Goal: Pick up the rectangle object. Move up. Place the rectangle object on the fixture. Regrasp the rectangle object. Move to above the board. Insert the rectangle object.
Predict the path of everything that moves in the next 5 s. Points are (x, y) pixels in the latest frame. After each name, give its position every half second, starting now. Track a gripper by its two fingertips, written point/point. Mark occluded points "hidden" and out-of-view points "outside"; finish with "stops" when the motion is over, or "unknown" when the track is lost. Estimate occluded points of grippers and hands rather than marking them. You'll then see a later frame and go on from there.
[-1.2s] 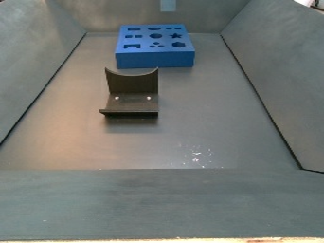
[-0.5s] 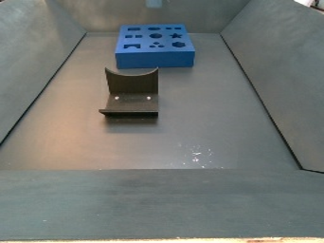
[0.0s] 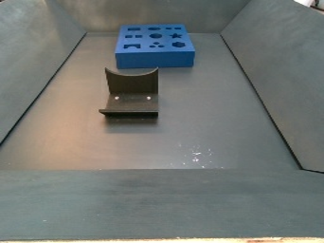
light blue rectangular block: hidden hidden hidden hidden (130, 6) (132, 9) (134, 12) (136, 13) (135, 14) (131, 13) (131, 12)
robot gripper: outside outside outside outside (123, 1)/(138, 2) (124, 5)/(140, 7) (127, 9)/(142, 11) (129, 10)/(144, 12) (127, 10)/(143, 13) (123, 10)/(139, 12) (124, 9)/(139, 11)

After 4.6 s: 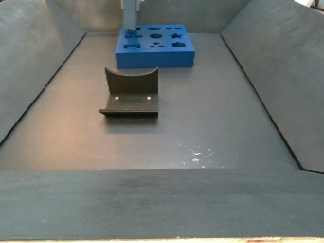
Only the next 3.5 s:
light blue rectangular block: (130, 13) (132, 12) (133, 11) (128, 13) (128, 14) (133, 18) (136, 22) (136, 25)
robot gripper: (123, 10)/(138, 12) (124, 9)/(139, 11) (125, 8)/(141, 10) (120, 11)/(136, 12) (120, 12)/(136, 13) (125, 16)/(141, 16) (128, 21)/(144, 21) (128, 24)/(144, 24)

